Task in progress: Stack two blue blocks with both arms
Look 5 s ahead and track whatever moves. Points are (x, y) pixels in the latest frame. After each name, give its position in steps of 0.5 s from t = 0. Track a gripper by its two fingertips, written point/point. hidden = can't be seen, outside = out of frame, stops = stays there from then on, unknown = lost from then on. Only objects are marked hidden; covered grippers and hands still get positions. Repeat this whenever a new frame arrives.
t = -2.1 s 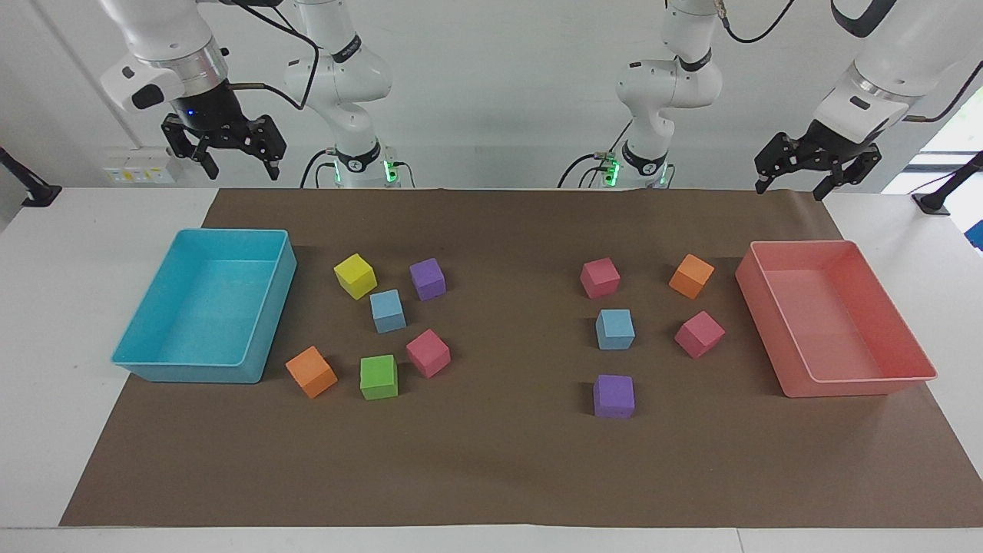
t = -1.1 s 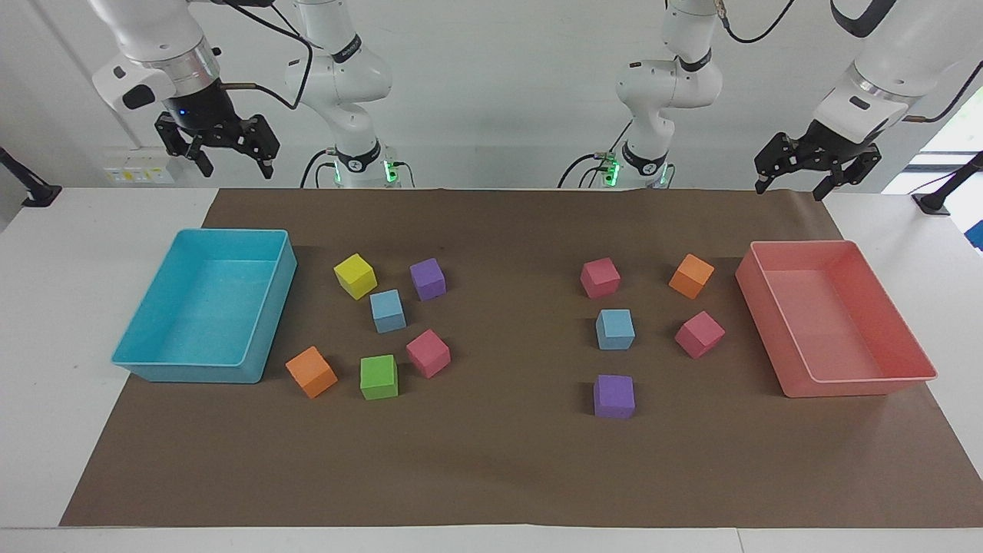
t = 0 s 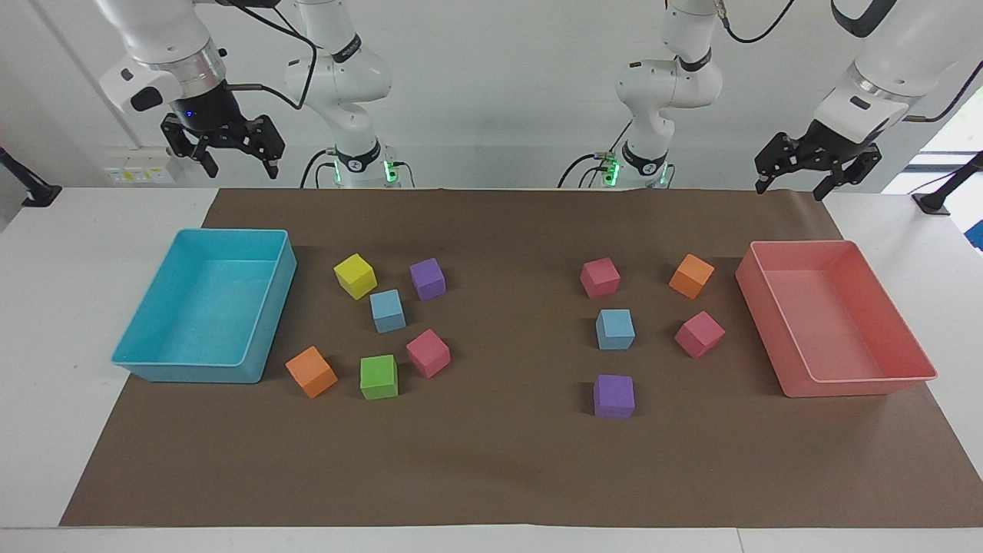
robot's right gripper: (216, 172)/(272, 174) (215, 172)/(271, 174) (215, 172)/(271, 174) (211, 172)/(267, 175) (210, 172)/(265, 175) (217, 178)/(272, 180) (256, 210)/(311, 208) (302, 255)/(354, 252) (339, 282)/(386, 278) (356, 298)/(399, 292) (363, 307)/(405, 300)

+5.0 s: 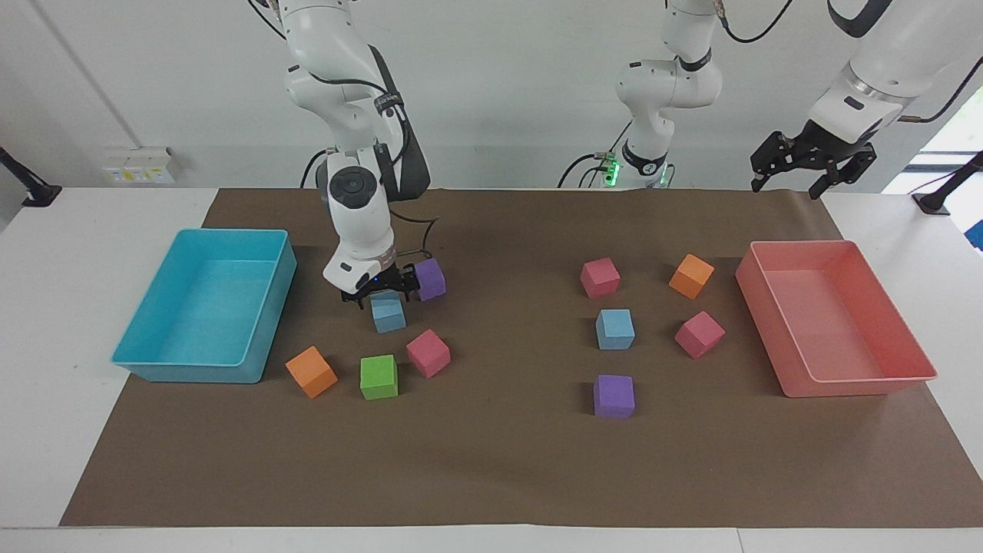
blue block: (387, 310) (387, 310) (387, 310) (389, 312) (384, 308) (405, 297) (456, 300) (506, 311) (522, 316) stops
robot's right gripper: (363, 307)/(405, 300) (364, 307)/(404, 299) (367, 305)/(406, 298) (375, 306)/(398, 301) (374, 301)/(396, 298) (395, 287)/(418, 285) (446, 288)/(470, 289) (496, 301)/(518, 302) (514, 307)/(535, 307) stops

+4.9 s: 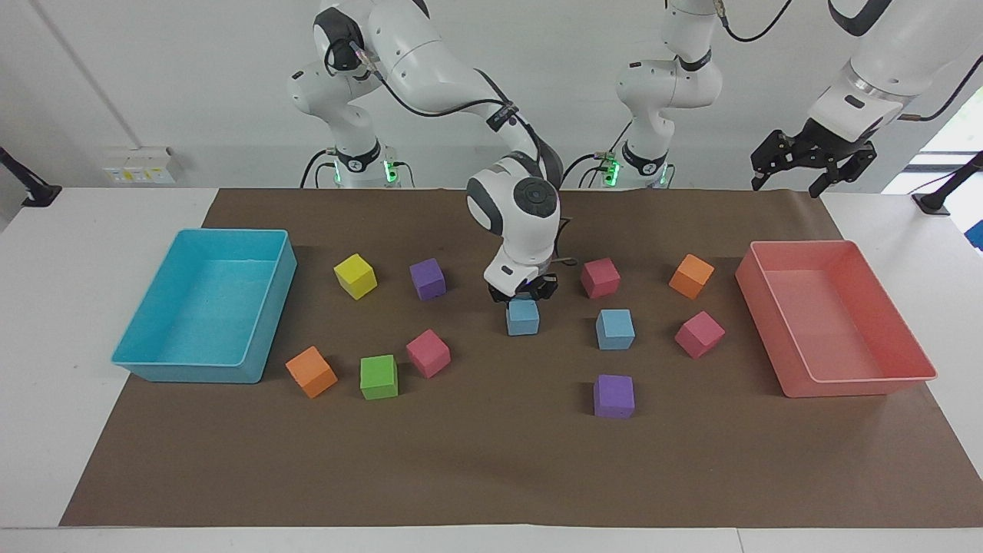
robot's left gripper: (761, 185)/(815, 191) (761, 185)/(815, 191) (761, 185)/(815, 191) (761, 185)/(815, 191) (761, 185)/(815, 191) (754, 187)/(808, 192) (691, 225)/(744, 230) (646, 260)/(695, 266) (607, 304)/(651, 308) (598, 322)/(641, 325) (596, 329)/(638, 331)
robot's right gripper: (509, 308)/(530, 307) (504, 309)/(535, 307) (498, 303)/(540, 301) (468, 301)/(514, 301) (463, 303)/(505, 301) (456, 309)/(492, 302) (477, 308)/(485, 306) stops

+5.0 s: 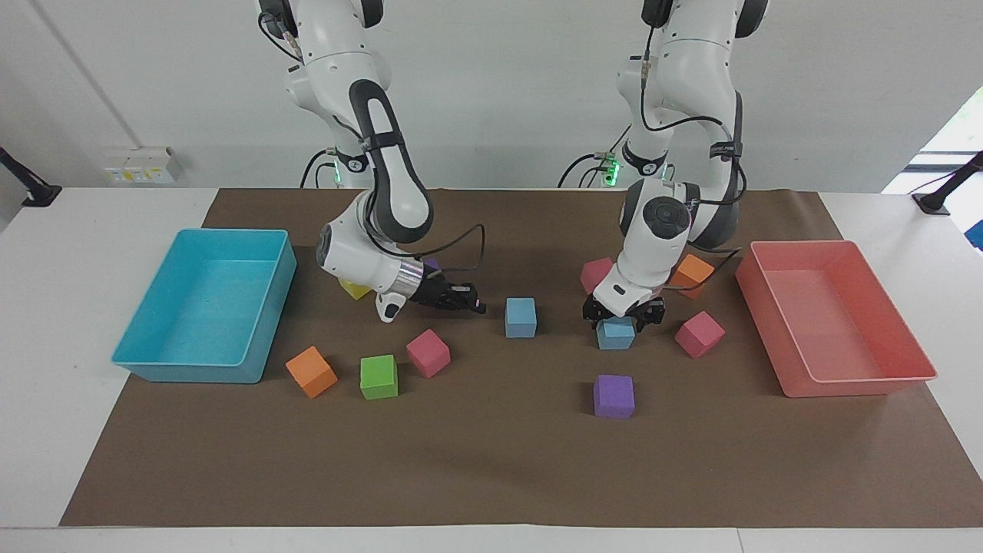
blue block: (614, 329) (614, 329) (616, 330) (617, 332) (611, 322) (568, 309) (538, 310) (528, 305) stops
robot's left gripper: (596, 329)/(638, 331) (595, 330)/(636, 331) (601, 334)/(627, 333) (603, 335)/(628, 335) (597, 324)/(623, 322) (550, 311)/(577, 309) (520, 313)/(547, 312) (512, 307)/(538, 307) stops

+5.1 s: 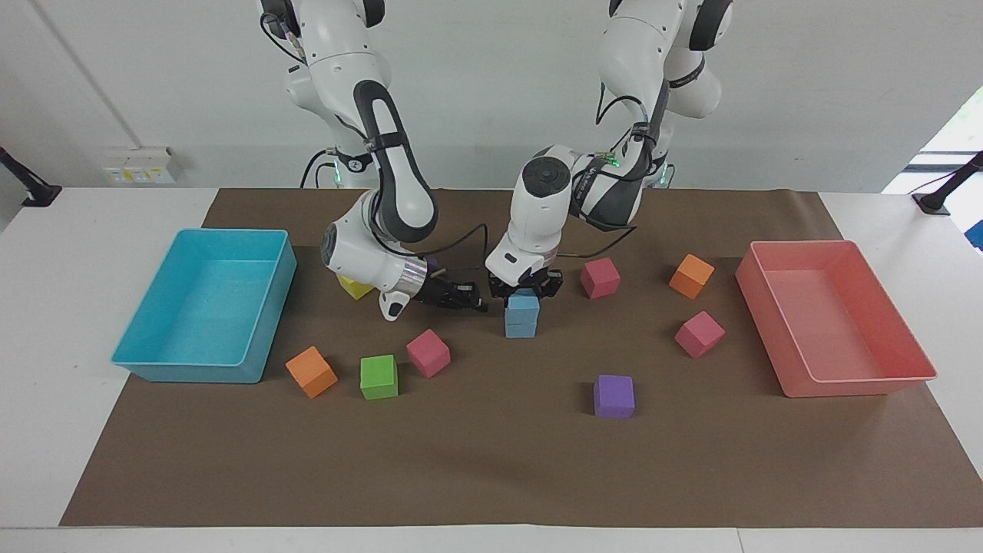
robot's left gripper: (507, 307)/(533, 306) (507, 307)/(533, 306) (507, 307)/(533, 306) (501, 306)/(543, 305) (499, 304)/(542, 304) (521, 282)/(566, 281) (603, 257)/(650, 260) (694, 251)/(745, 256) (750, 222)/(802, 227) (745, 202)/(797, 210) (736, 193)/(789, 201)
robot's right gripper: (485, 309)/(486, 309) (485, 309)/(486, 309) (485, 309)/(486, 309) (485, 309)/(486, 309) (485, 309)/(485, 309) (484, 309)/(484, 309) (463, 306)/(468, 304) (417, 304)/(453, 297) (358, 293)/(406, 287) (307, 275)/(358, 273) (255, 242)/(307, 243)

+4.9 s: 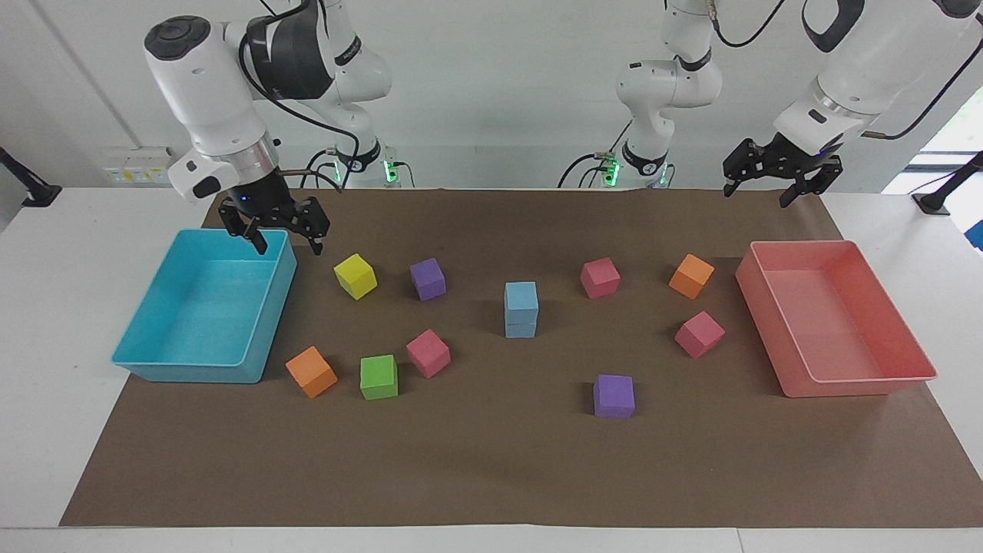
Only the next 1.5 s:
robot's right gripper: (264, 250)/(315, 250) (218, 208)/(274, 211) (222, 195)/(277, 199) (226, 188)/(282, 191)

